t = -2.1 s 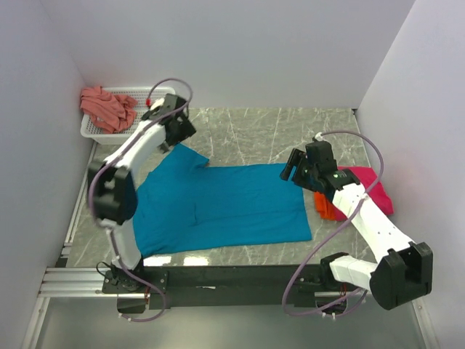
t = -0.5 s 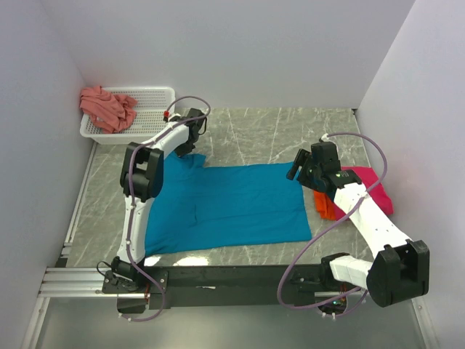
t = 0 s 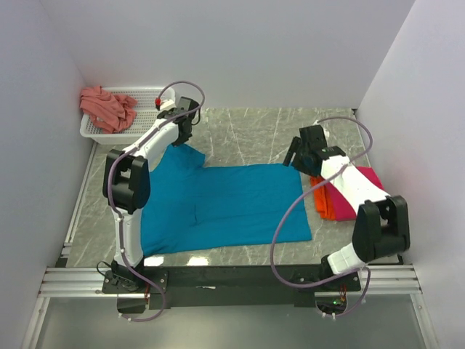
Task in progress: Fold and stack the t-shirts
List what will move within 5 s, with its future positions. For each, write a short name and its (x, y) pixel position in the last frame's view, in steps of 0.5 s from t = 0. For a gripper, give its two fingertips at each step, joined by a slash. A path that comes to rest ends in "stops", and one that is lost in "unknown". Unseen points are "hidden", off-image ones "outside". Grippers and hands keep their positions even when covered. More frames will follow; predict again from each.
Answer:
teal t-shirt: (214, 203) (214, 204) (214, 204) (214, 204) (214, 206) (216, 211) (216, 215) (216, 219) stops
robot's left gripper: (177, 143)/(177, 143) (174, 152)/(174, 152) (173, 158)/(173, 158) (171, 164)/(171, 164) (166, 170)/(166, 170) (160, 186)/(160, 186) (158, 204)/(158, 204) (155, 221)/(155, 221) (154, 236)/(162, 230) (169, 223)/(191, 210) (196, 239)/(218, 234)
robot's right gripper: (287, 164)/(305, 171) (283, 156)/(298, 161) (287, 161)/(297, 164) (293, 165)/(293, 165) (294, 166)/(294, 166) (295, 169)/(295, 169) (295, 172)/(295, 172) (296, 181)/(296, 181) (297, 198)/(308, 202) (283, 192)/(300, 197) (282, 190)/(299, 196)

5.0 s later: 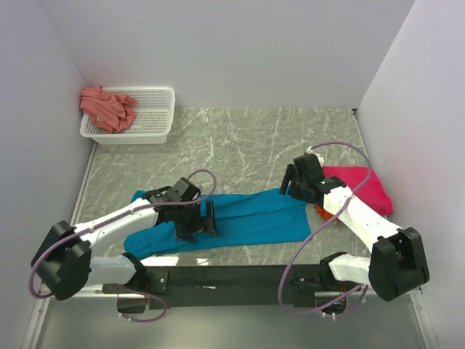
teal t-shirt: (215, 222) (214, 222) (217, 215) (226, 201) (232, 189) (230, 181) stops
robot's left gripper: (195, 240)/(218, 235) (164, 222)/(185, 208) (168, 211)/(189, 199) (222, 156)/(241, 149) (238, 135)/(254, 125) (223, 126)/(237, 113) (218, 118)/(236, 105) (193, 225)/(215, 216) (200, 248)/(212, 242) (210, 246)/(210, 246) (207, 242)/(207, 242)
robot's right gripper: (281, 190)/(299, 196) (270, 191)/(286, 195) (267, 201)/(283, 204) (249, 241)/(264, 241) (222, 255)/(236, 250) (223, 232)/(241, 228) (247, 214)/(267, 217) (258, 234)/(273, 236) (258, 237)/(266, 237) (258, 241)/(258, 241) (258, 248)/(258, 248)

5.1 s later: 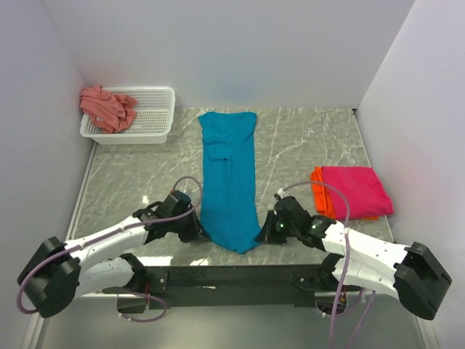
teal t-shirt: (229, 180) (229, 162) (228, 156) (228, 155) (228, 155) (228, 155) (229, 157) (229, 170) (227, 172) (227, 163) (226, 159)
robot's left gripper: (208, 237)/(208, 237) (211, 191)/(211, 191) (211, 165)/(211, 165) (208, 164)/(210, 163) (198, 170)/(215, 158) (197, 199)/(210, 191) (207, 195)/(207, 195) (201, 225)/(201, 225) (198, 188)/(198, 188) (195, 156)/(195, 156) (198, 135)/(198, 135)
robot's right gripper: (256, 239)/(256, 239) (252, 193)/(252, 193) (250, 164)/(250, 164) (247, 157)/(249, 158) (243, 161)/(256, 166) (250, 192)/(258, 195) (250, 195)/(250, 195) (252, 223)/(252, 223) (253, 192)/(253, 192) (249, 165)/(249, 165) (250, 147)/(250, 147)

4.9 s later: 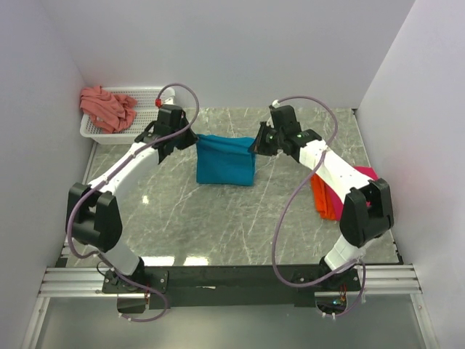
teal t-shirt: (226, 160) (227, 153) (227, 155) (227, 155) (222, 156) (238, 205) (294, 206) (323, 198) (340, 184) (346, 177) (348, 179)
robot's left gripper: (197, 138)/(197, 138) (202, 128)/(202, 128) (186, 134)/(204, 124) (171, 160)/(190, 148) (164, 170)/(183, 156) (164, 170)/(183, 156) (165, 167)/(184, 154) (162, 165)/(180, 151) (159, 164)/(178, 150) (159, 165)/(177, 150) (155, 166)/(174, 151)
robot's right gripper: (250, 150)/(250, 150) (250, 139)/(250, 139) (250, 142)/(264, 148) (245, 153)/(258, 156) (242, 160)/(243, 160) (256, 207)/(257, 207) (311, 195)/(312, 195) (332, 180)/(333, 180) (345, 163)/(346, 163) (360, 161)/(361, 161) (373, 164)/(374, 164)

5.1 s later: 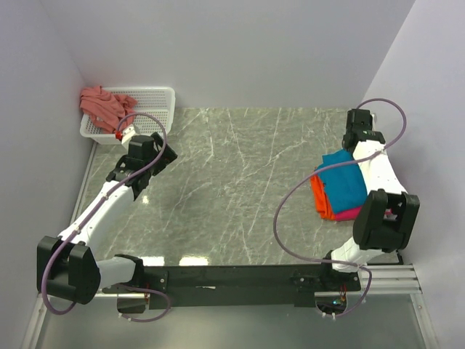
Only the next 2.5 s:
teal t-shirt: (348, 179) (356, 184) stops
robot's left gripper: (154, 167)/(173, 152) (150, 167)/(169, 151) (154, 168)/(172, 152) (155, 169)/(173, 153) (151, 171)/(169, 154) (142, 166)/(161, 148)
robot's right gripper: (373, 165)/(375, 165) (366, 162)/(389, 165) (343, 157)/(364, 170) (319, 197)/(335, 213) (335, 155)/(354, 170) (332, 143)/(352, 154)

